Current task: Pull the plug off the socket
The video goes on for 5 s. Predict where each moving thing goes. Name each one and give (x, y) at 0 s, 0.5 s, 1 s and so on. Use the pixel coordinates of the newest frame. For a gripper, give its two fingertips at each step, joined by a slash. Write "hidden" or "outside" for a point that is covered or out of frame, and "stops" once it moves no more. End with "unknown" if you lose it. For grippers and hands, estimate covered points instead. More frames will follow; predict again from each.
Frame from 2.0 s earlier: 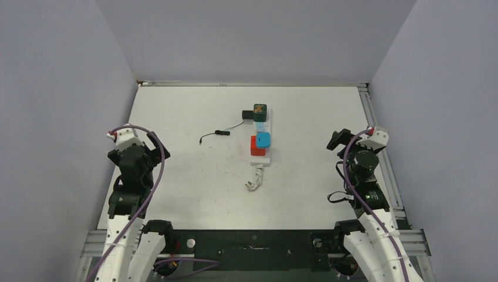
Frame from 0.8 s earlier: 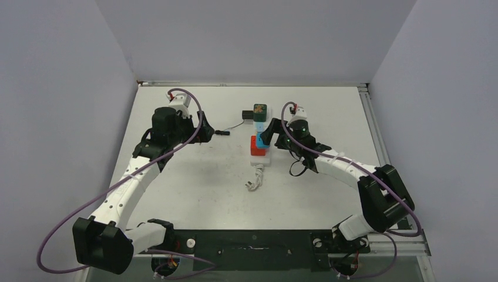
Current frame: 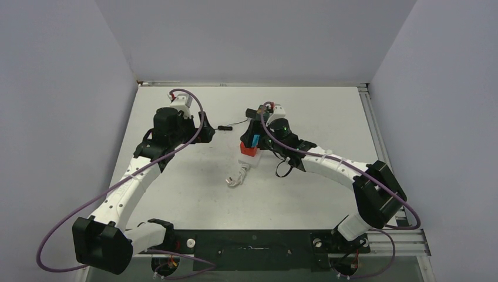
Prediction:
white power strip: (257, 140) (257, 140) (257, 140) (257, 140) (256, 141) (257, 151) (260, 160) (261, 161) (261, 161) stops
blue plug adapter: (258, 142) (255, 140) (256, 140) (256, 140) (256, 142) (260, 152) (265, 161) (266, 162) (266, 162) (267, 162) (270, 160)
red cube plug: (249, 147) (249, 147) (249, 147) (249, 147) (251, 148) (257, 159) (263, 170) (264, 171) (264, 171) (266, 171) (269, 170)
dark green cube plug: (264, 114) (264, 114) (264, 114) (264, 114) (258, 115) (252, 125) (251, 133) stops
black adapter with cable: (251, 114) (251, 114) (251, 114) (251, 114) (246, 116) (240, 129) (241, 139) (241, 140) (241, 140) hidden hidden
robot's left gripper: (193, 130)/(214, 130) (194, 130)/(215, 131) (194, 131)/(216, 131) (194, 131)/(216, 131) (196, 131)/(218, 132) (213, 138)/(232, 140) (234, 157)/(250, 154) (246, 164)/(256, 162) (252, 167)/(259, 165) (257, 165)/(261, 164) (259, 164)/(262, 164)
robot's right gripper: (241, 138)/(260, 138) (236, 134)/(255, 133) (237, 135)/(257, 134) (241, 134)/(259, 135) (249, 136)/(253, 136) (254, 149)/(259, 149) (260, 162)/(265, 161) (261, 162)/(266, 161) (261, 162)/(266, 161) (262, 161)/(267, 160) (265, 159)/(270, 158)

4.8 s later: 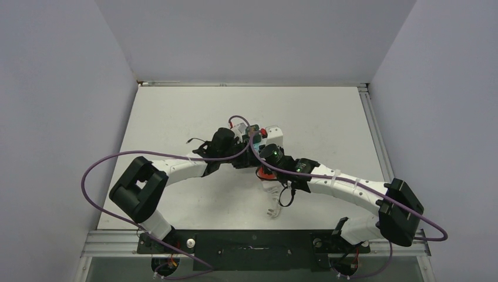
blue plug adapter: (268, 161) (271, 160) (272, 160) (274, 161) (276, 157) (288, 155) (316, 152) (303, 163) (303, 166) stops
robot's left gripper: (258, 165)/(262, 164) (260, 164)/(263, 164) (260, 164)/(264, 164) (262, 165)/(266, 165) (263, 165)/(266, 165) (261, 165)/(267, 165) (251, 154)/(265, 157) (241, 146)/(255, 147) (241, 146)/(255, 147) (240, 147)/(255, 149) (237, 148)/(252, 147)
robot's right gripper: (263, 160)/(268, 159) (267, 159)/(272, 158) (265, 160)/(270, 159) (268, 161)/(272, 160) (268, 156)/(273, 156) (274, 152)/(279, 151) (311, 150)/(315, 151) (299, 161)/(302, 162) (303, 163)/(311, 166) (303, 162)/(316, 167) (280, 159)/(301, 159)

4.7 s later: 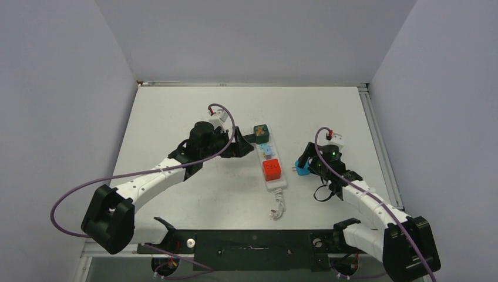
white power strip: (269, 160) (269, 160) (269, 160) (269, 160) (269, 160) (268, 162) (265, 164) (262, 164) stops
red cube plug: (272, 170) (272, 170) (272, 170) (272, 170) (272, 170) (271, 172) (268, 174) (265, 173) stops
robot's left gripper: (238, 147)/(253, 147) (236, 150)/(251, 149) (237, 153)/(253, 152) (239, 154)/(254, 153) (239, 156)/(255, 155) (241, 160)/(256, 157) (245, 166)/(257, 161) (249, 168)/(258, 163) (251, 170)/(256, 166) stops
robot's right gripper: (299, 159)/(317, 165) (269, 161)/(290, 158) (263, 168)/(285, 163) (262, 169)/(285, 164) (261, 170)/(279, 165) (262, 170)/(276, 166) (261, 172)/(275, 170) (259, 171)/(272, 170) stops

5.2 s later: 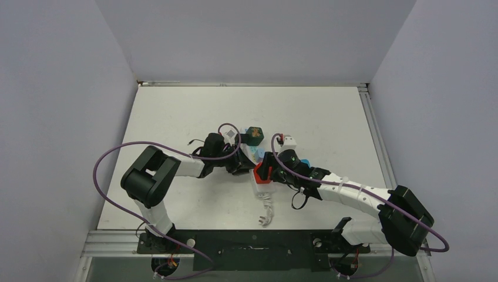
red cube plug: (263, 174) (262, 175) (262, 176) (261, 175) (262, 175) (262, 177) (262, 177) (264, 174) (264, 172) (266, 170) (293, 152)
robot's right gripper: (258, 171)/(271, 170) (256, 173)/(270, 171) (254, 174)/(269, 172) (257, 171)/(270, 170) (256, 171)/(270, 170) (254, 175)/(269, 173) (256, 174)/(270, 172) (259, 171)/(273, 170) (256, 169)/(271, 167) (259, 166)/(274, 164) (286, 148)/(301, 149)

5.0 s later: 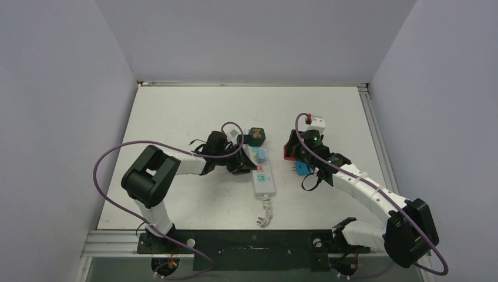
red cube plug: (293, 152) (293, 155) (293, 154) (294, 151) (296, 147) (298, 143) stops
robot's left gripper: (252, 170)/(256, 168) (253, 171)/(257, 168) (253, 171)/(257, 168) (253, 171)/(257, 168) (254, 171)/(258, 169) (254, 171)/(258, 169) (254, 171)/(258, 169) (254, 171)/(258, 169) (250, 171)/(258, 167) (248, 169)/(256, 165) (244, 162)/(254, 160)
robot's right gripper: (286, 148)/(301, 149) (288, 150)/(301, 152) (287, 149)/(300, 152) (287, 149)/(308, 153) (283, 144)/(304, 147) (255, 154)/(274, 154) (258, 156)/(270, 156) (258, 158)/(267, 157) (260, 160)/(267, 159) (260, 163)/(266, 163) (276, 151)/(282, 152)

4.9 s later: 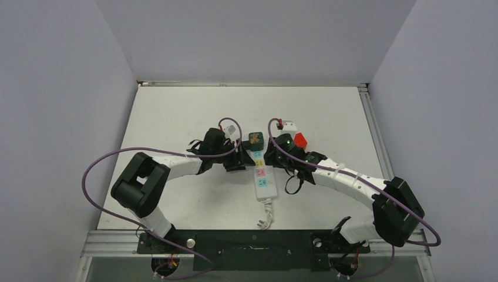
white power strip: (262, 169) (262, 169) (262, 169) (262, 169) (262, 169) (262, 169) (262, 169) (262, 169) (268, 176) (271, 179) (272, 179)
dark green cube plug: (256, 141) (256, 141) (256, 141) (256, 141) (256, 141) (256, 141) (256, 141) (256, 141) (259, 148) (262, 152) (263, 152)
black adapter with cable: (244, 146) (244, 146) (244, 146) (244, 146) (244, 146) (244, 146) (244, 146) (244, 146) (247, 154) (249, 158) (251, 158)
robot's left gripper: (246, 167)/(255, 163) (235, 148)/(246, 146) (231, 148)/(244, 147) (231, 149)/(244, 147) (228, 145)/(241, 144) (227, 145)/(240, 143) (224, 143)/(237, 141) (224, 142)/(238, 140) (228, 138)/(242, 143) (237, 148)/(248, 161) (247, 156)/(252, 163)
robot's right gripper: (266, 156)/(273, 157) (295, 154)/(301, 155) (294, 156)/(300, 157) (290, 152)/(306, 155) (285, 148)/(306, 150) (256, 144)/(277, 142) (244, 145)/(265, 141) (249, 143)/(262, 140) (254, 152)/(266, 147) stops

